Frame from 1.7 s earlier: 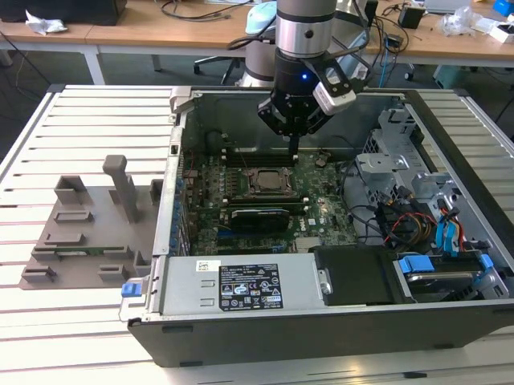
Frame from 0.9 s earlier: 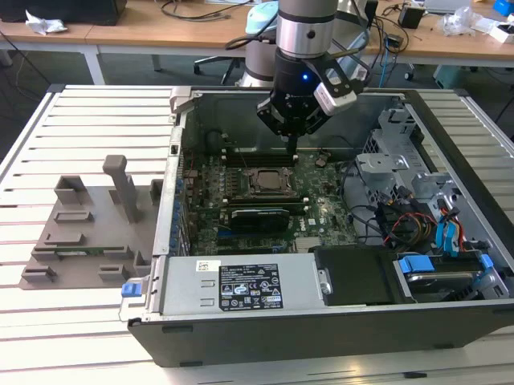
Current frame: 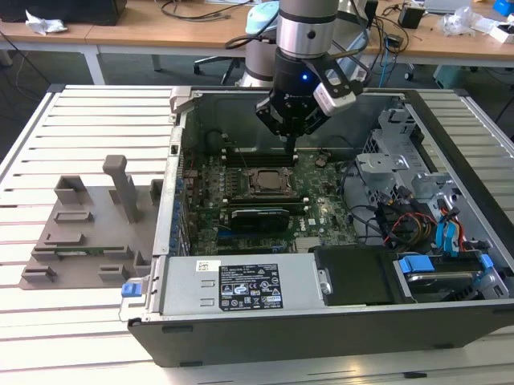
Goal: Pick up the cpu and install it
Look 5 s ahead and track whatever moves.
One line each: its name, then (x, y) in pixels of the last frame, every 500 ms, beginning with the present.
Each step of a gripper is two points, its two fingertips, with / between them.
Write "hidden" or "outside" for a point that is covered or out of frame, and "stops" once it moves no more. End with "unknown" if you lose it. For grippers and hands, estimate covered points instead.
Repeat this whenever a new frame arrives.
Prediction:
gripper: (287, 156)/(287, 156) (281, 156)/(281, 156) (277, 156)/(276, 156) (274, 156)/(273, 156) (270, 157)/(270, 157) (268, 157)/(267, 157) (265, 157)/(265, 157) (264, 157)/(264, 157) (262, 157)/(261, 157) stops

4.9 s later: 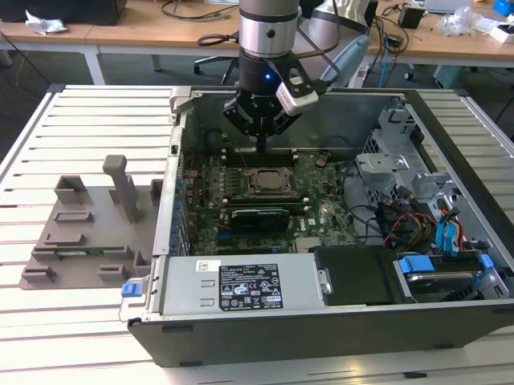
gripper: (259, 156)/(259, 157) (258, 156)/(258, 156) (258, 156)/(257, 156) (257, 156)/(257, 156) (254, 154)/(253, 154) (242, 153)/(242, 153) (236, 153)/(235, 153) (230, 151)/(229, 151) stops

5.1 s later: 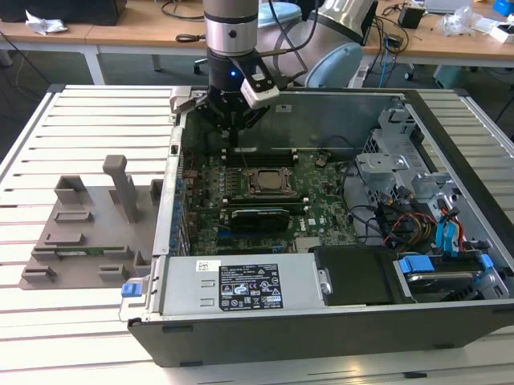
thin metal CPU socket lever: (243, 159) (246, 158) (248, 157) (259, 160) (265, 161) stops
gripper: (232, 149)/(232, 149) (238, 149)/(238, 149) (242, 149)/(242, 149) (246, 149)/(246, 149) (248, 149)/(248, 149) (248, 149)/(248, 149) (249, 153)/(248, 153) stops

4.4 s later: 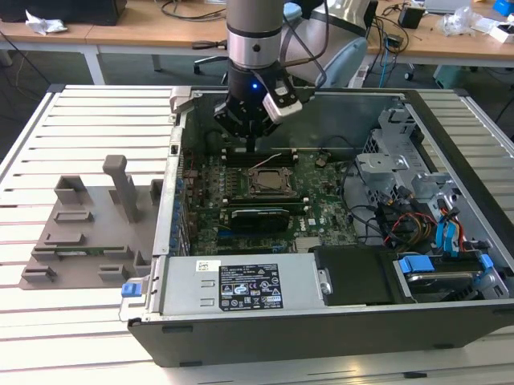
gripper: (249, 155)/(249, 155) (249, 153)/(248, 153) (253, 156)/(252, 156) (253, 158)/(253, 158) (255, 159)/(254, 159) (257, 160)/(257, 160) (259, 161)/(259, 161) (259, 162)/(259, 162) (262, 164)/(261, 164) (265, 165)/(265, 165) (269, 166)/(268, 166)

